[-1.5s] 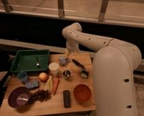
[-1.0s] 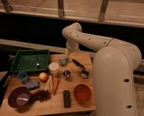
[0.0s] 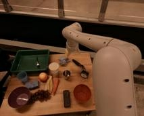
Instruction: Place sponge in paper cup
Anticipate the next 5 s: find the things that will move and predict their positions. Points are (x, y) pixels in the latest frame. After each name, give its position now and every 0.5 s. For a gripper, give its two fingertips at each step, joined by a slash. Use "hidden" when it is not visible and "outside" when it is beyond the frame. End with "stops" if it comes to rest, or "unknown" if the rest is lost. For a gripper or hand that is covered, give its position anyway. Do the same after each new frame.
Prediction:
robot's right gripper: (67, 58)/(79, 53) (67, 58)/(79, 53) (65, 57)/(76, 52) (51, 60)/(61, 52) (42, 65)/(50, 54) (35, 71)/(41, 58) (34, 74)/(39, 61) (29, 82)/(34, 70) (27, 84)/(32, 71) (30, 84)/(35, 72) (33, 86)/(37, 73)

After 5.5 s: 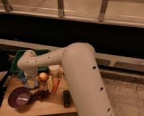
blue sponge: (32, 85) (32, 85) (33, 85) (32, 86) (32, 85) (35, 76) (43, 68) (50, 65) (53, 65) (54, 65) (54, 63)
purple bowl: (19, 97) (18, 98) (17, 99) stops
robot's right gripper: (33, 88)/(36, 74) (31, 89)/(34, 76) (30, 92)/(33, 79) (29, 89)/(31, 84) (31, 86)/(31, 85) (34, 76)/(34, 75) (42, 67)/(43, 66) (51, 64)/(52, 63) (53, 64)/(54, 64) (54, 64)/(55, 64) (54, 63)/(54, 62)

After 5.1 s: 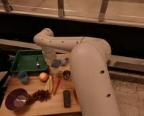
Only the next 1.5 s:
robot's right gripper: (53, 62)/(54, 62) (52, 64)/(56, 61) (50, 68)/(57, 60) (50, 68)/(58, 60)

